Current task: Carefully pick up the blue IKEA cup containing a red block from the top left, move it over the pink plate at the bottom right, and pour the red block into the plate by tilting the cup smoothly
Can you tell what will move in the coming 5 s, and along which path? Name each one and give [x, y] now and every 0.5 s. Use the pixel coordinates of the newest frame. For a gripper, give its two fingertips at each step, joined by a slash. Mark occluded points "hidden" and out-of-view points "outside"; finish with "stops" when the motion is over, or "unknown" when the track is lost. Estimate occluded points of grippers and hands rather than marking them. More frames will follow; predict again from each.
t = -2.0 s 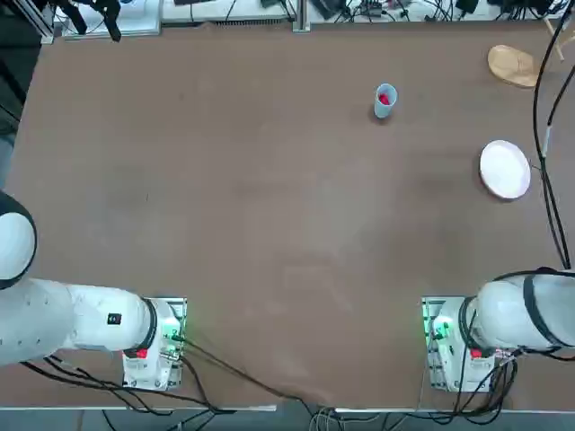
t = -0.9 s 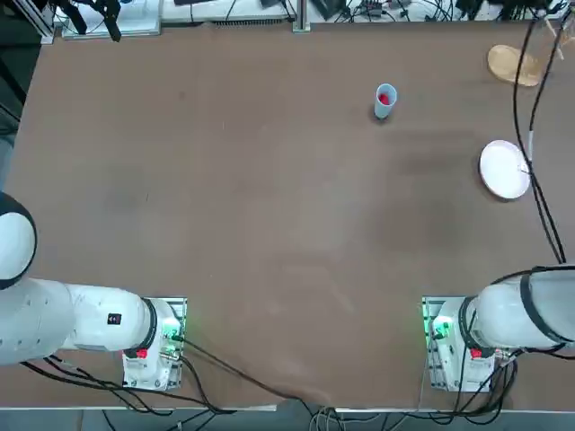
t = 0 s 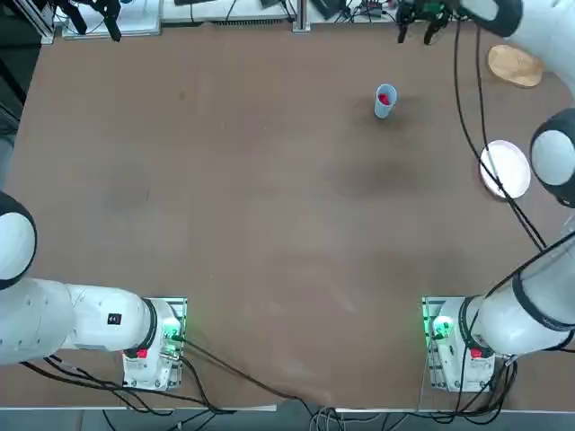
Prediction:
right gripper: [400, 42]/[426, 44] [394, 44]/[419, 46] [390, 45]/[415, 48] [383, 57]/[407, 60] [376, 70]/[399, 74] [372, 80]/[394, 83] [368, 90]/[390, 92] [365, 96]/[386, 97] [364, 98]/[385, 99] [365, 100]/[384, 100] [368, 100]/[382, 100]

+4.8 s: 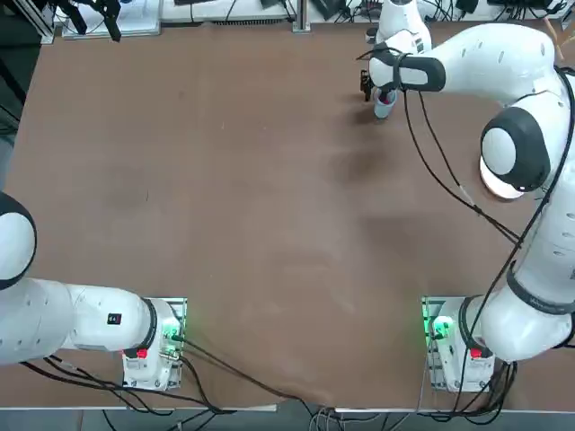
blue plastic cup: [385, 101] [386, 101] [386, 101] [395, 99] [420, 87] [451, 77] [473, 90] [486, 108] [498, 122] [502, 137] [502, 148]
red block: [384, 101] [385, 101] [386, 101] [394, 98] [420, 84] [451, 74] [473, 87] [479, 99] hidden hidden hidden
right gripper: [367, 101]/[383, 100] [370, 100]/[382, 99] [374, 100]/[381, 99] [384, 98]/[388, 97] [407, 85]/[412, 83] [438, 75]/[442, 74] [459, 89]/[464, 87] [472, 107]/[477, 106] [484, 123]/[488, 121] [490, 136]/[494, 134] [493, 141]/[497, 141]

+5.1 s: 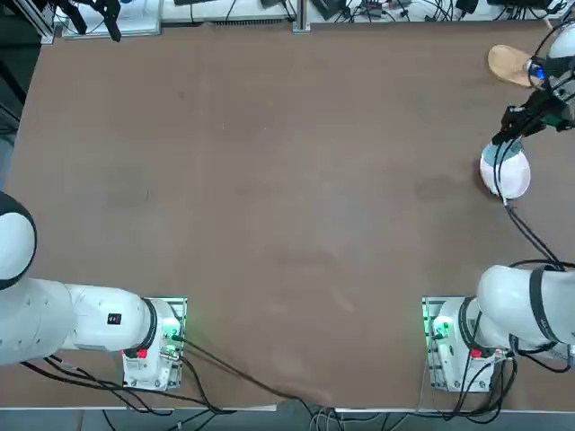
blue plastic cup: [502, 150] [505, 151] [507, 153] [507, 159] [507, 160] [508, 156] [508, 159] [510, 161] stops
right gripper: [493, 142]/[498, 143] [500, 138]/[504, 141] [506, 137]/[509, 141] [509, 143]/[512, 147] [511, 145]/[514, 150] [514, 141]/[517, 146] [515, 145]/[517, 150] [518, 148]/[521, 152] [523, 148]/[525, 153] stops

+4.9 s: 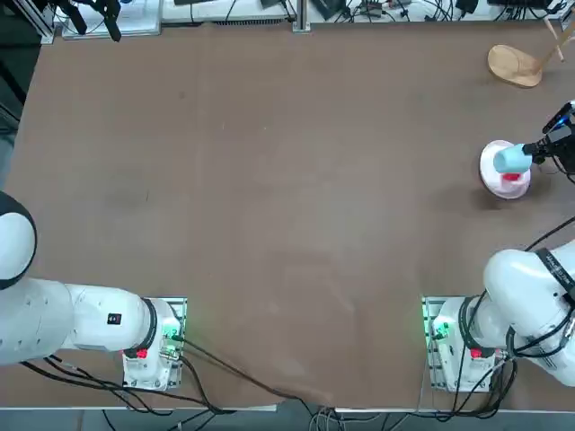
blue plastic cup: [513, 160] [514, 157] [506, 131] [498, 112] [491, 100] [471, 96] [450, 95] [428, 104] [417, 114] [414, 119] [412, 122]
right gripper: [523, 147]/[525, 152] [524, 145]/[526, 150] [512, 120]/[515, 124] [499, 102]/[502, 107] [486, 93]/[490, 97] [463, 88]/[468, 90] [439, 85]/[444, 86] [416, 94]/[421, 93] [406, 105]/[411, 104] [402, 110]/[407, 110] [400, 113]/[405, 112]

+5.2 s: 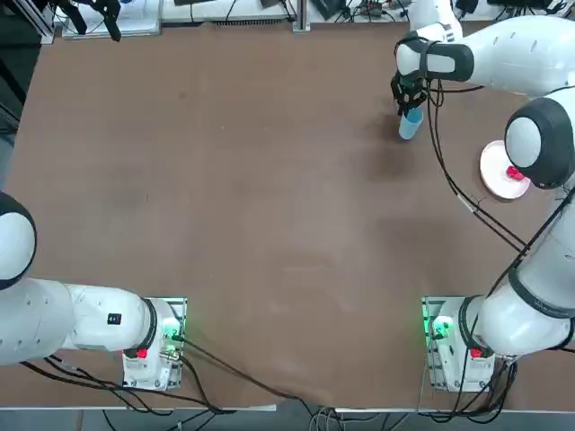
right gripper: [399, 114]/[404, 113] [398, 112]/[408, 116] [397, 110]/[410, 115] [397, 109]/[411, 114] [395, 107]/[413, 114] [395, 100]/[414, 108] [395, 92]/[415, 101] [398, 81]/[419, 89] [407, 65]/[430, 69] [429, 57]/[454, 57] [460, 28]/[490, 29]

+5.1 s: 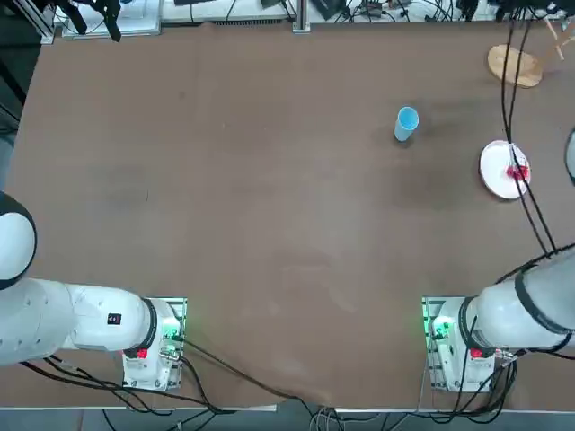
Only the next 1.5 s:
right gripper: [468, 21]/[499, 22] [483, 11]/[515, 14] [488, 10]/[521, 14] [495, 12]/[528, 16]

